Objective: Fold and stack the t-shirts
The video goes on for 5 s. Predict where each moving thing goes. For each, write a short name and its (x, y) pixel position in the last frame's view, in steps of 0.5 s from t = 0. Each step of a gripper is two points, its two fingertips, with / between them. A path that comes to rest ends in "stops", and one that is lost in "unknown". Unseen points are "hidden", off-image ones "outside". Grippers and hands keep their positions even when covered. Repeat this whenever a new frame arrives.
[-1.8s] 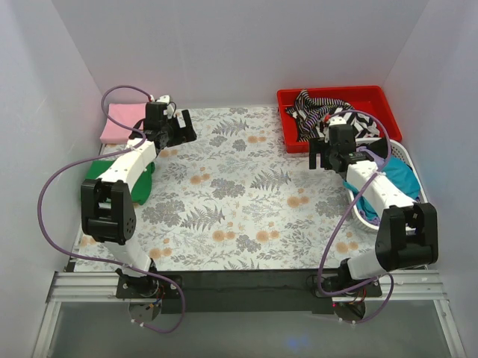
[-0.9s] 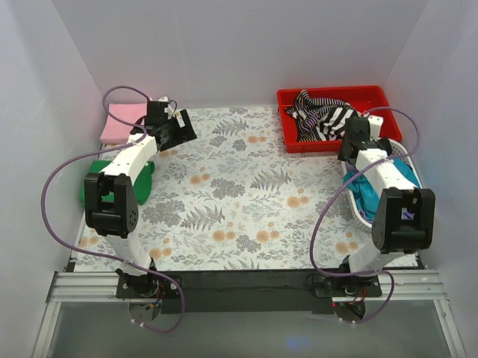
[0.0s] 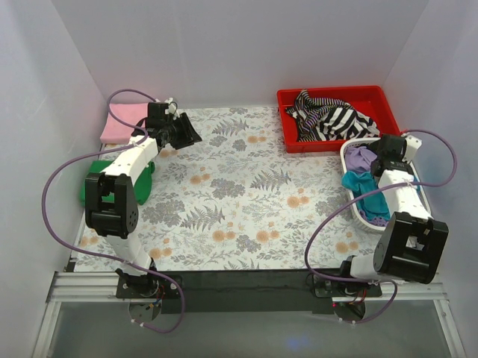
teal t-shirt: (381, 190) (367, 172) (308, 158) (214, 167) (208, 193) (214, 200) (214, 200) (214, 200) (214, 200) (215, 198) (227, 187)
robot's left gripper: (193, 142)/(201, 139) (188, 145)/(206, 136) (188, 145)/(207, 135) (180, 140)/(201, 129) (176, 140)/(198, 130) (181, 165)/(204, 157) (190, 201)/(215, 195) (196, 216)/(214, 215) (201, 217)/(210, 217) (206, 216)/(208, 216) (216, 175)/(218, 175)
robot's right gripper: (389, 179)/(389, 179) (363, 147)/(363, 147) (300, 127)/(300, 127) (216, 129)/(216, 129) (263, 180)/(278, 173) (268, 191)/(287, 183) (266, 205)/(284, 198) (263, 201)/(280, 194) (263, 201)/(280, 194) (270, 197)/(270, 197) (269, 172)/(269, 172)

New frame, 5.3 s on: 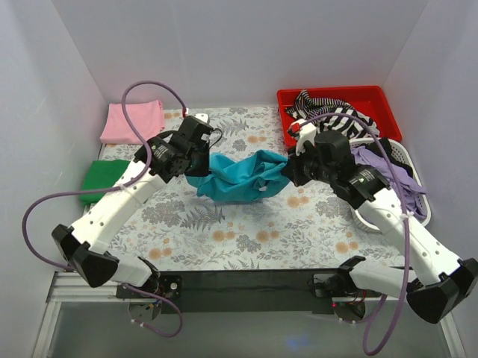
teal t-shirt: (239, 177) (247, 197) (254, 211) (259, 212) (264, 213) (265, 209) (258, 195) (251, 182) (234, 190) (241, 212) (235, 190)
robot's left gripper: (204, 169)/(207, 169) (190, 180)/(193, 180) (200, 211)/(223, 212) (214, 227)/(239, 233) (210, 232)/(230, 241) (218, 224)/(220, 225) (195, 157)/(198, 157) (143, 152)/(146, 151) (128, 153)/(131, 153) (176, 161)/(180, 161) (184, 158)/(186, 157)
robot's right gripper: (282, 170)/(282, 170) (291, 167)/(291, 167) (288, 171)/(288, 171) (285, 176)/(285, 176) (285, 177)/(285, 177) (288, 178)/(288, 178) (297, 153)/(297, 153) (357, 148)/(357, 148) (347, 156)/(347, 156) (295, 158)/(295, 158) (279, 149)/(279, 149)

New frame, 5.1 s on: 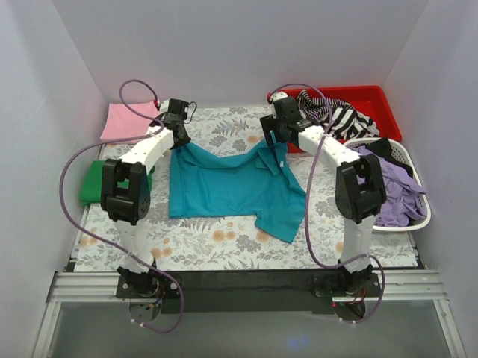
robot's left gripper: (175, 145)/(182, 143) (169, 149)/(190, 142) (191, 163)/(210, 155) (200, 161)/(202, 160) (199, 163)/(201, 163) (199, 152)/(200, 151) (195, 134)/(196, 133) (174, 105)/(176, 105) (188, 160)/(203, 155) (190, 154)/(203, 149) (194, 156)/(200, 153)
robot's right gripper: (272, 139)/(292, 132) (264, 139)/(284, 132) (252, 163)/(269, 157) (263, 154)/(266, 153) (264, 155)/(264, 155) (264, 147)/(264, 147) (267, 133)/(267, 133) (284, 102)/(284, 102) (268, 140)/(280, 135) (271, 151)/(283, 146) (273, 156)/(283, 152)

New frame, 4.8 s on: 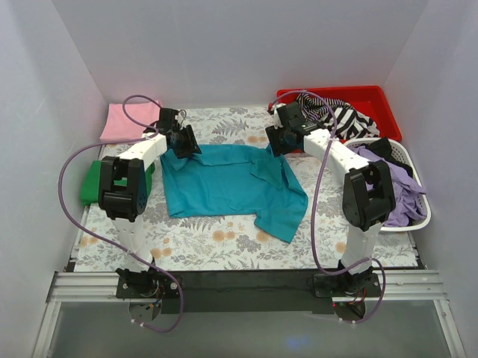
teal t-shirt: (233, 185) (233, 185) (233, 185) (232, 183) (224, 140) (218, 102) (209, 119) (214, 123) (202, 86) (204, 129) (219, 180)
robot's left gripper: (193, 155)/(201, 152) (194, 157)/(200, 154) (195, 162)/(196, 161) (194, 148)/(195, 147) (162, 84)/(164, 83) (131, 64)/(132, 64) (140, 85)/(141, 84) (153, 79)/(154, 78) (131, 33)/(133, 33) (138, 99)/(141, 98) (166, 181)/(168, 180)
robot's right gripper: (274, 153)/(286, 149) (269, 159)/(279, 156) (267, 154)/(273, 152) (269, 148)/(269, 148) (278, 102)/(278, 102) (286, 55)/(286, 55) (279, 79)/(279, 79) (267, 76)/(267, 76) (265, 48)/(265, 48) (260, 108)/(260, 108) (276, 190)/(276, 190)

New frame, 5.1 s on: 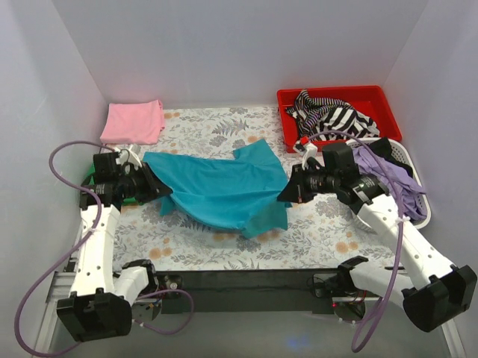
teal t-shirt: (223, 189) (223, 198) (223, 203) stops
robot's left gripper: (170, 191)/(173, 189) (167, 208)/(170, 206) (169, 211)/(170, 209) (170, 191)/(172, 190) (170, 153)/(171, 152) (166, 148)/(168, 146) (161, 155)/(165, 152) (156, 158)/(165, 153) (145, 155)/(156, 149) (143, 160)/(152, 156) (147, 159)/(149, 158)
robot's right gripper: (277, 197)/(277, 197) (289, 235)/(289, 235) (288, 238)/(288, 238) (275, 207)/(297, 204) (257, 155)/(278, 149) (258, 133)/(277, 130) (253, 141)/(271, 137) (252, 148)/(269, 144) (252, 148)/(269, 144) (252, 148)/(269, 144) (260, 145)/(267, 144)

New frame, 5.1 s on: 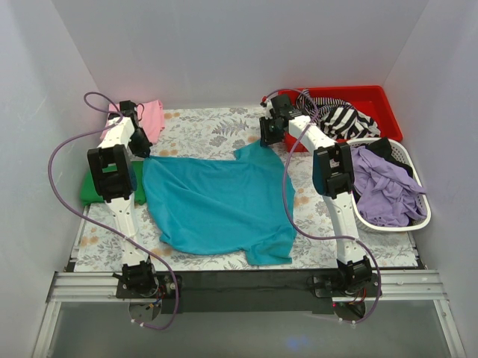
teal t-shirt: (223, 204) (222, 199) (222, 191) (223, 179) (225, 185) (226, 191) (226, 195) (226, 195) (226, 195) (226, 196) (226, 201)
robot's left gripper: (148, 159)/(149, 158) (152, 157)/(153, 156) (151, 135)/(152, 134) (140, 136)/(142, 135) (148, 143)/(149, 142) (151, 147)/(153, 147) (146, 172)/(147, 171) (141, 175)/(147, 171) (139, 156)/(158, 143) (164, 169)/(181, 157) (164, 173)/(181, 161)
robot's right gripper: (262, 145)/(266, 144) (263, 145)/(263, 145) (261, 129)/(261, 129) (263, 111)/(263, 111) (263, 114)/(263, 114) (258, 135)/(258, 135) (274, 161)/(274, 161) (279, 160)/(287, 159) (264, 160)/(279, 157) (250, 159)/(262, 156) (255, 181)/(267, 177)

